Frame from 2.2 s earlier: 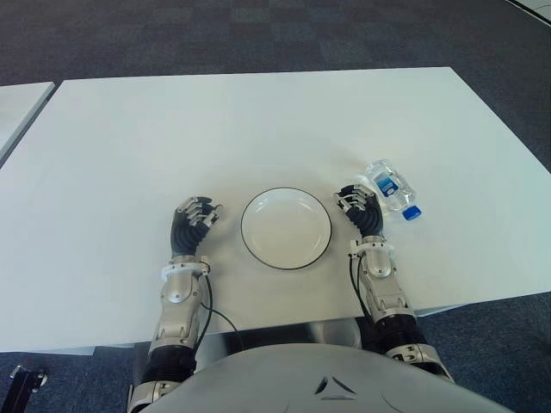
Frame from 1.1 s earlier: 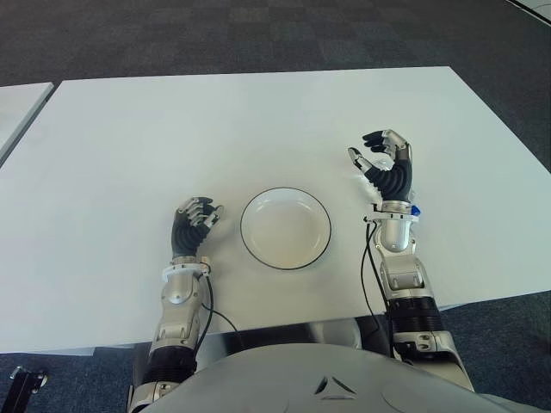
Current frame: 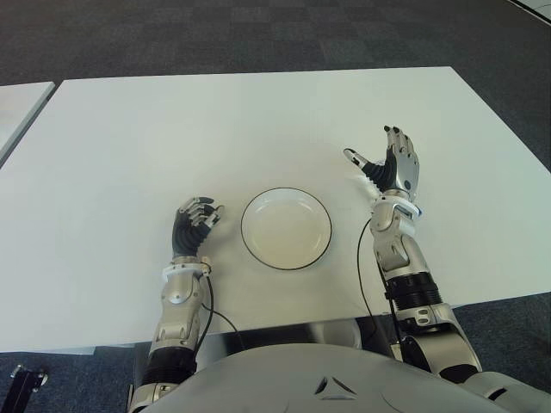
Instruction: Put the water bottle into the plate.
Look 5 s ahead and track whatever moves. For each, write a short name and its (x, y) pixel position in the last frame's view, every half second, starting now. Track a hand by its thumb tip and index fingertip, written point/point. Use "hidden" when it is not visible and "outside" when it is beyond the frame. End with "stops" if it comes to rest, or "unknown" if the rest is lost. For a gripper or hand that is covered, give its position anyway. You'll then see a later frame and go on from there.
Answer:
clear water bottle with blue cap: (393, 188) (393, 188) (395, 188) (399, 188) (403, 188) (406, 189) (411, 190) (411, 191) (411, 190) (408, 185) (396, 178)
right robot hand: (345, 151)/(386, 127) (345, 159)/(381, 141) (349, 163)/(385, 149) (357, 163)/(394, 151) (364, 167)/(401, 155) (370, 170)/(409, 158) (378, 177)/(417, 161) (378, 183)/(417, 164) (376, 184)/(416, 163) (375, 179)/(415, 161) (363, 170)/(404, 155)

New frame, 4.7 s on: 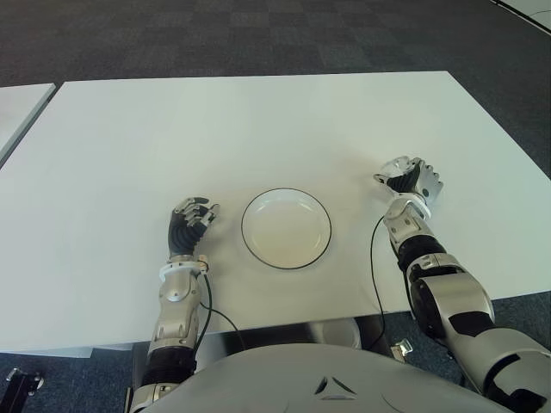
clear water bottle with blue cap: (406, 182) (389, 175) (368, 168) (339, 162) (292, 189) (280, 223) (279, 233) (282, 236) (283, 238) (284, 237) (285, 233)
right robot hand: (375, 176)/(414, 159) (355, 166)/(398, 152) (333, 160)/(370, 141) (303, 167)/(341, 135) (263, 210)/(282, 162) (258, 253)/(259, 201) (259, 266)/(259, 210) (262, 270)/(254, 215) (266, 273)/(247, 213) (263, 271)/(243, 218) (251, 256)/(246, 212)

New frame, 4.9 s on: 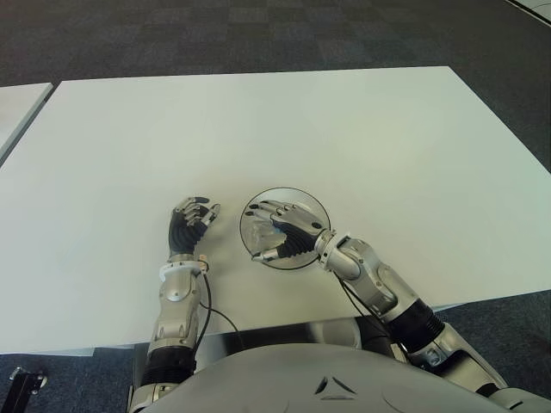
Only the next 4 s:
right robot hand: (252, 258)/(246, 213) (248, 247)/(247, 207) (254, 229)/(260, 186) (266, 211)/(280, 166) (300, 192)/(324, 152) (325, 183)/(357, 151) (336, 194)/(367, 162) (341, 190)/(355, 183) (340, 188)/(353, 183)

